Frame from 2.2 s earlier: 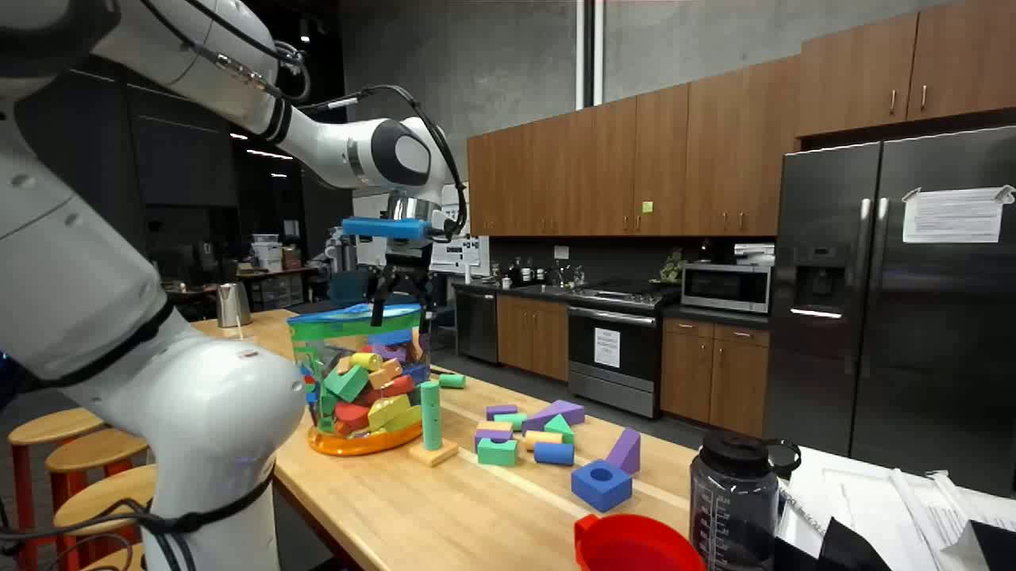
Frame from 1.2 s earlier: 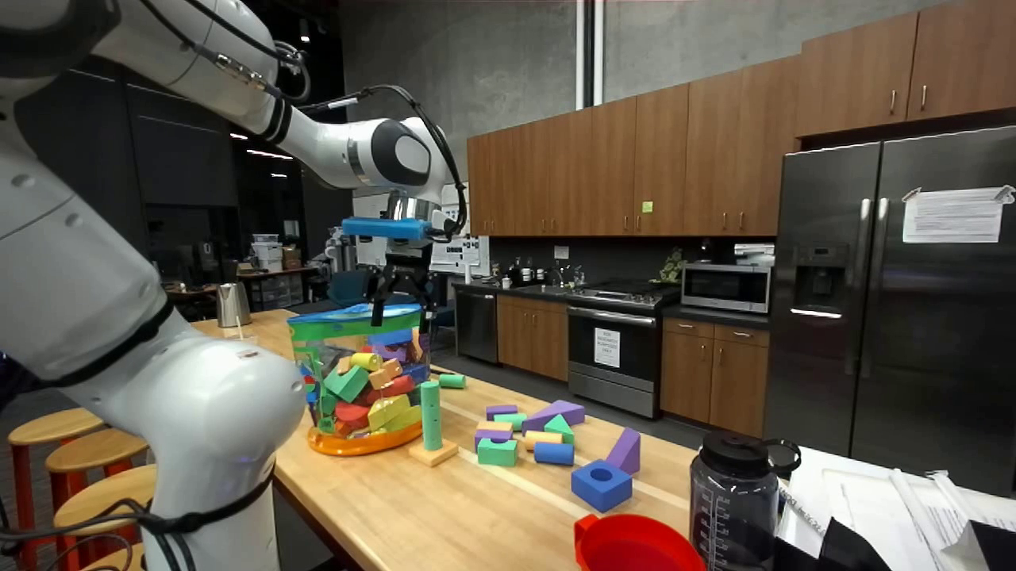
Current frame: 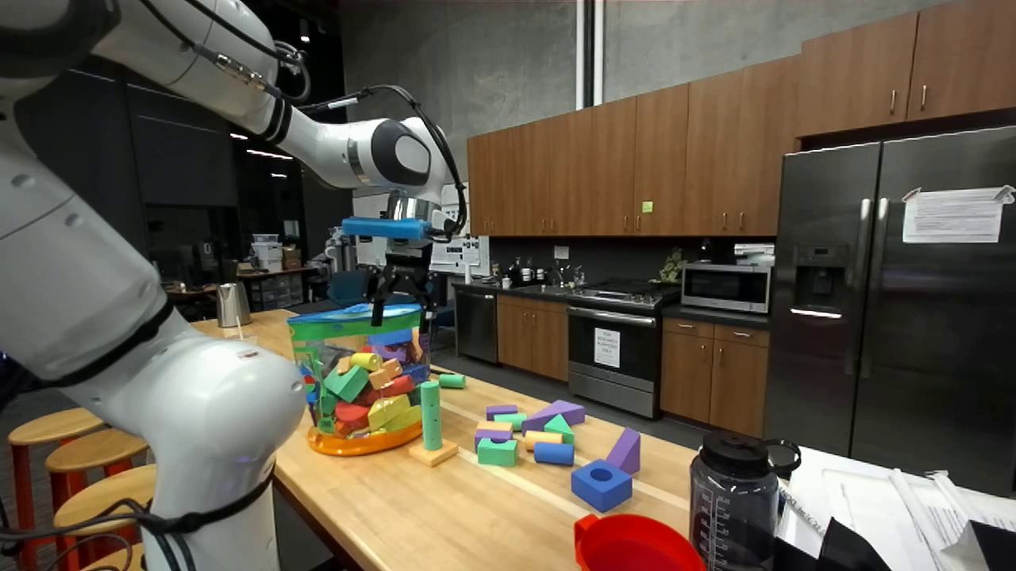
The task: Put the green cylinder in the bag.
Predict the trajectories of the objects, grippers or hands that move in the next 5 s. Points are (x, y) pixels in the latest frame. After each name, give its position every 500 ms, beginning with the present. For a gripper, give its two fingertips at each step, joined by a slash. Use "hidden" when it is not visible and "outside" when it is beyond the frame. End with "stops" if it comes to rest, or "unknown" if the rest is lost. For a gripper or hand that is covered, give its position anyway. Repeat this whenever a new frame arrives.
gripper: (422, 335)/(379, 328) (422, 335)/(379, 328) (410, 343)/(365, 338) (401, 346)/(358, 347) (412, 354)/(371, 355) (412, 354)/(372, 356) (415, 356)/(376, 357) (442, 358)/(405, 359) (453, 381)/(418, 380) (449, 400)/(414, 397) (440, 406)/(412, 403)

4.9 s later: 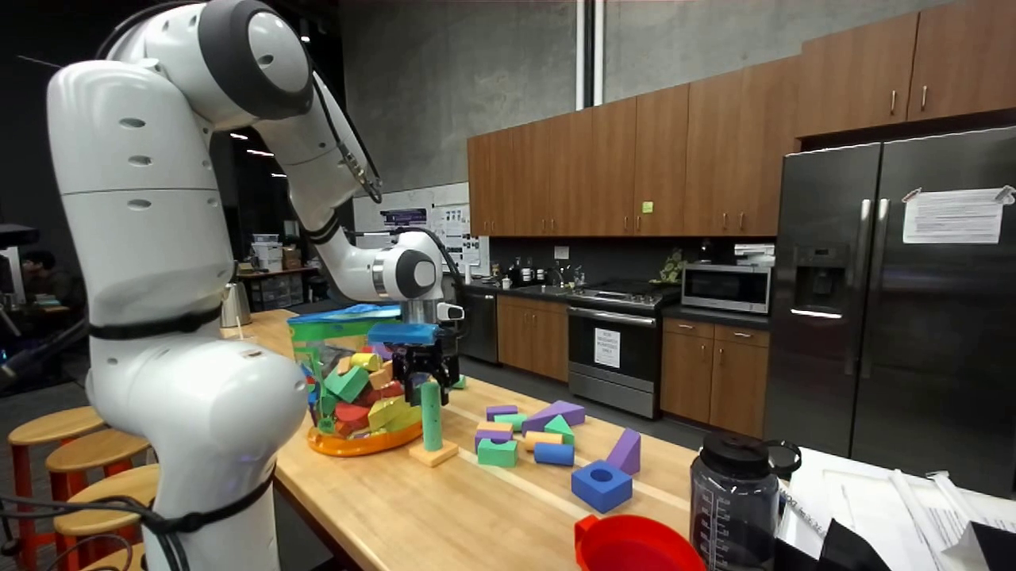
tall green cylinder: (432, 416) (432, 416) (434, 412) (438, 394) (432, 364) (420, 330) (400, 300) (372, 272) (356, 256) (342, 272) (323, 323)
flat orange block: (433, 450) (433, 450) (438, 447) (445, 429) (440, 399) (429, 364) (411, 333) (382, 304) (366, 287) (352, 303) (336, 352)
gripper: (444, 404)/(411, 401) (434, 409)/(419, 407) (436, 406)/(422, 405) (443, 388)/(429, 389) (435, 357)/(420, 359) (423, 322)/(408, 325) (403, 291)/(388, 295) (374, 264)/(359, 266) (360, 244)/(345, 246) (347, 258)/(332, 259) (345, 265)/(322, 267)

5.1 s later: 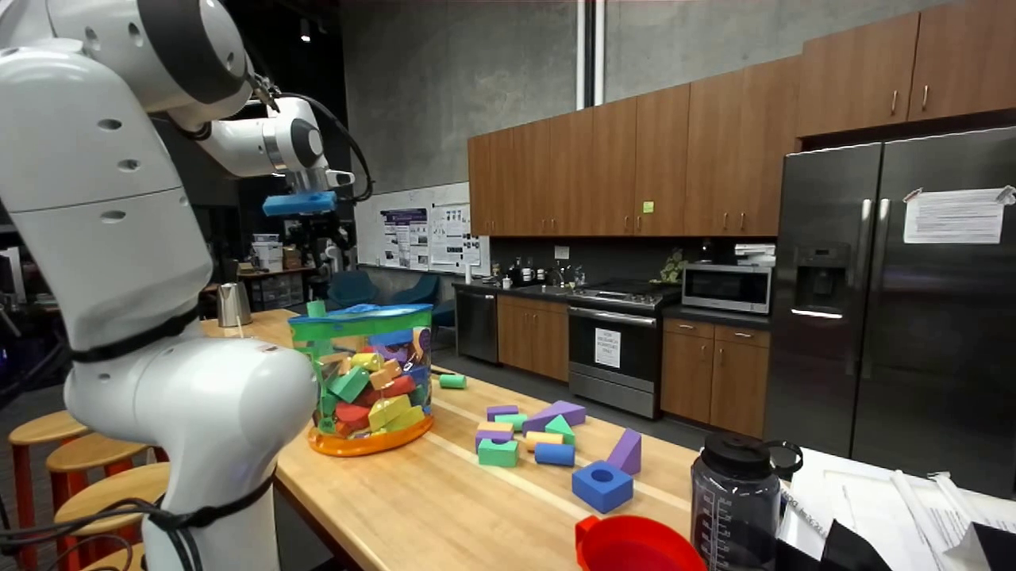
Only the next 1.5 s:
gripper: (348, 265)/(322, 267) (373, 255)/(338, 257) (435, 244)/(404, 244) (492, 257)/(462, 255)

